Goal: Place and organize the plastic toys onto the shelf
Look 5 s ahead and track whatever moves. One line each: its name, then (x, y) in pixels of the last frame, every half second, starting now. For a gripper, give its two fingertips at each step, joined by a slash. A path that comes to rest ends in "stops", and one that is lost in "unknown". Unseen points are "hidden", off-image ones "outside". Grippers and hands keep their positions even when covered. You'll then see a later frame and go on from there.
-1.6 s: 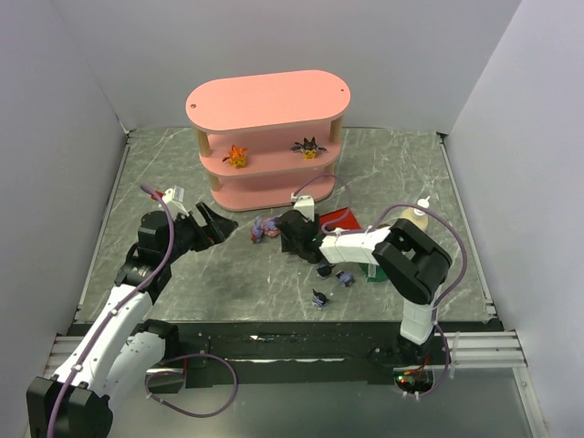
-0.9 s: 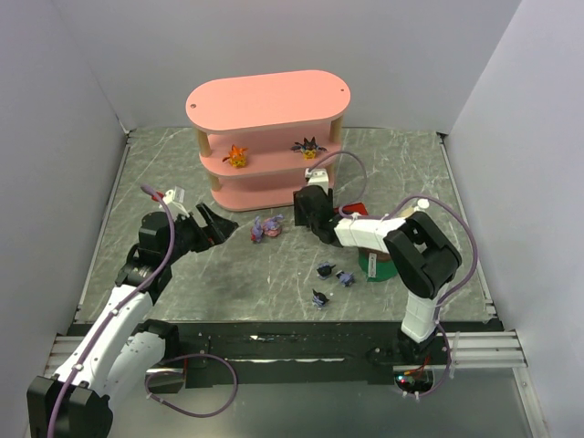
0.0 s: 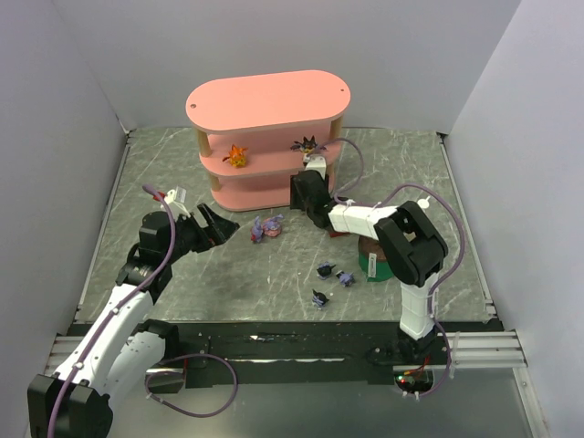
robot's right gripper: (297, 197)/(315, 196) (296, 194)/(314, 195) (297, 194)/(316, 195) (299, 195)/(317, 196) (299, 195)/(318, 197) (299, 195)/(318, 197) (298, 195)/(318, 197) (299, 196)/(318, 199) (306, 203)/(325, 210) (318, 191)/(325, 204) (308, 179)/(314, 193)

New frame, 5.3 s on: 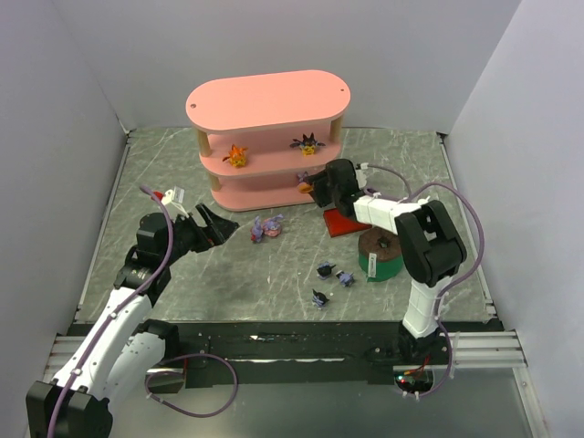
robot's left gripper: (216, 231)/(236, 224) (216, 231)/(237, 224) (216, 231)/(237, 224) (216, 231)/(237, 224) (216, 231)/(237, 224) (217, 231)/(237, 224) (217, 231)/(237, 225) (217, 231)/(237, 225) (226, 237)/(248, 232) (241, 237)/(260, 233) (250, 221)/(261, 219)
robot's right gripper: (306, 179)/(311, 191) (307, 184)/(310, 189) (308, 186)/(310, 191) (309, 188)/(310, 193) (307, 190)/(308, 195) (306, 189)/(307, 194) (307, 199)/(310, 209) (308, 198)/(313, 211) (313, 196)/(322, 209) (319, 197)/(333, 206) (327, 202)/(341, 208)

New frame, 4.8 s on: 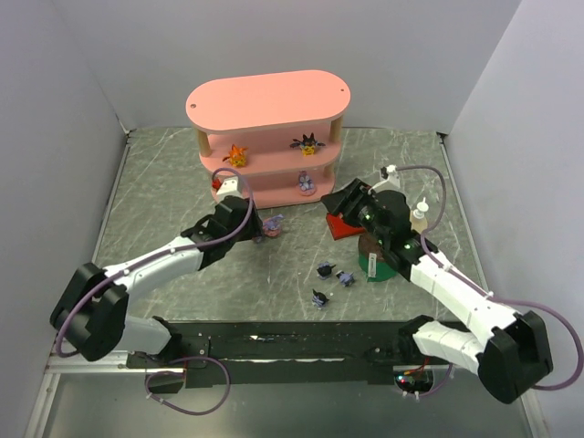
small purple and red toy: (256, 231) (257, 229) (258, 226) hidden hidden (242, 199) hidden hidden hidden (236, 198) (236, 198)
robot's left gripper: (244, 225)/(260, 222) (251, 225)/(261, 224) (247, 219)/(247, 219) (242, 196)/(242, 196) (235, 189)/(235, 189) (238, 195)/(238, 195) (234, 192)/(234, 192) (231, 189)/(232, 191) (232, 191)/(233, 192) (232, 192)/(233, 193) (233, 187)/(235, 190)
robot's right gripper: (323, 197)/(337, 204) (328, 209)/(343, 215) (329, 211)/(344, 217) (333, 216)/(350, 221) (337, 216)/(353, 222) (339, 218)/(356, 224) (338, 221)/(355, 227) stops

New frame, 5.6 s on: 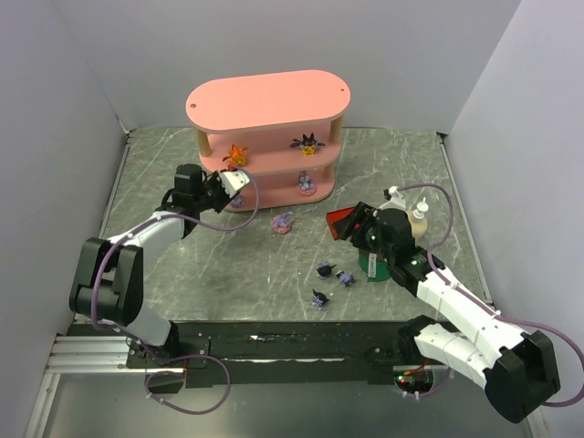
robot's left gripper: (231, 186)/(235, 192) (223, 175)/(234, 189) (211, 156)/(239, 172) (206, 155)/(236, 167) (277, 205)/(287, 216) (282, 213)/(287, 218) (280, 209)/(288, 216) (278, 208)/(287, 218) (280, 214)/(284, 219) (281, 213)/(281, 213) (275, 205)/(275, 205)
robot's right gripper: (334, 223)/(351, 230) (334, 224)/(351, 230) (337, 226)/(354, 233) (340, 225)/(357, 232) (342, 227)/(359, 234) (343, 229)/(360, 237) stops

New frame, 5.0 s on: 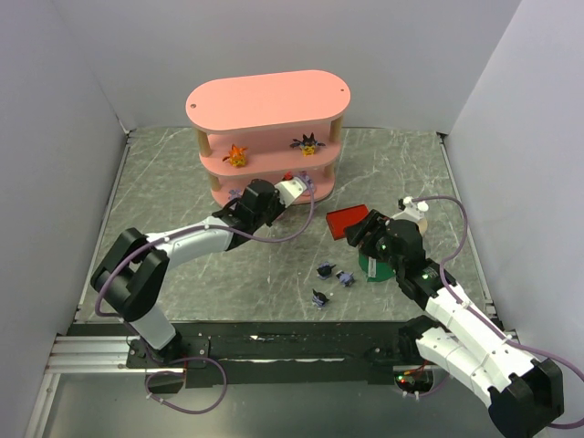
robot's left gripper: (275, 203)/(275, 203) (266, 190)/(266, 190) (267, 187)/(267, 187) (267, 185)/(268, 185) (268, 185)/(270, 187) (271, 185)/(271, 185) (270, 183)/(274, 187) (269, 183)/(279, 195) (256, 181)/(269, 194) (225, 159)/(257, 168) (234, 180)/(261, 177)
robot's right gripper: (346, 229)/(363, 237) (347, 228)/(364, 236) (348, 230)/(365, 238) (349, 229)/(366, 238) (348, 229)/(365, 238) (349, 229)/(366, 238) (350, 228)/(367, 237) (349, 229)/(366, 238) (347, 230)/(365, 238) (346, 230)/(369, 239) (357, 220)/(382, 226)

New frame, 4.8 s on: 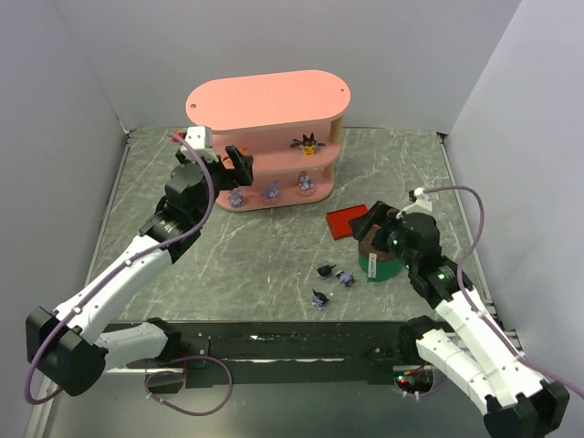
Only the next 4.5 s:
robot's left gripper: (218, 158)/(250, 156) (270, 215)/(293, 217) (303, 288)/(326, 304) (310, 296)/(333, 315) (317, 290)/(331, 301) (310, 280)/(322, 287) (268, 184)/(283, 184) (207, 75)/(224, 73) (209, 93)/(224, 92) (210, 102)/(225, 102)
robot's right gripper: (351, 221)/(376, 230) (359, 227)/(385, 232) (358, 234)/(385, 239) (360, 236)/(387, 240) stops

